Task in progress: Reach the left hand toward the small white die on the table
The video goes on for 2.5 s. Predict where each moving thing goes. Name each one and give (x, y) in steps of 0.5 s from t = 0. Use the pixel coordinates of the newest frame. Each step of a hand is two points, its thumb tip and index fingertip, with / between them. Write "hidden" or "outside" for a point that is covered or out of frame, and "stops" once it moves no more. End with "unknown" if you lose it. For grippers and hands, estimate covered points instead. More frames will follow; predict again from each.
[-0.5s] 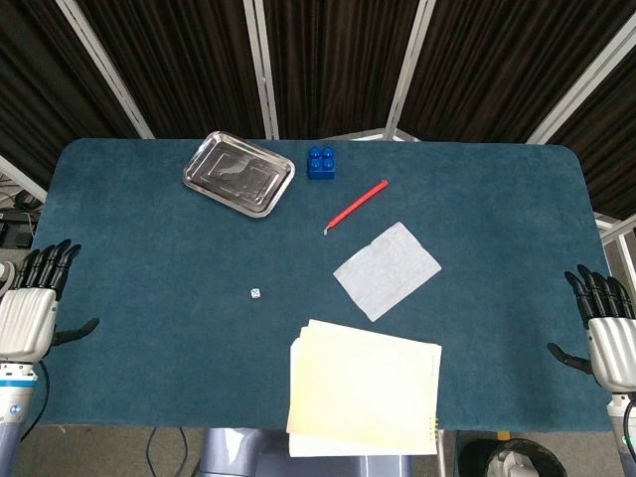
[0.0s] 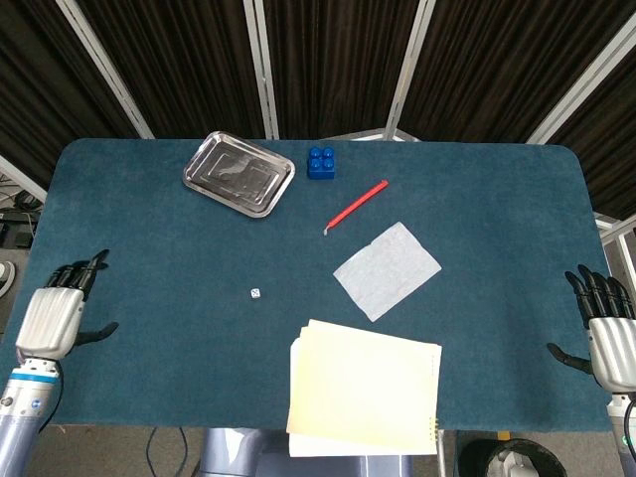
left robot hand: (117, 324)/(108, 250) (218, 311)/(240, 279) (241, 317)/(262, 289) (233, 321)/(252, 294) (215, 320)/(234, 291) (196, 316)/(214, 282)

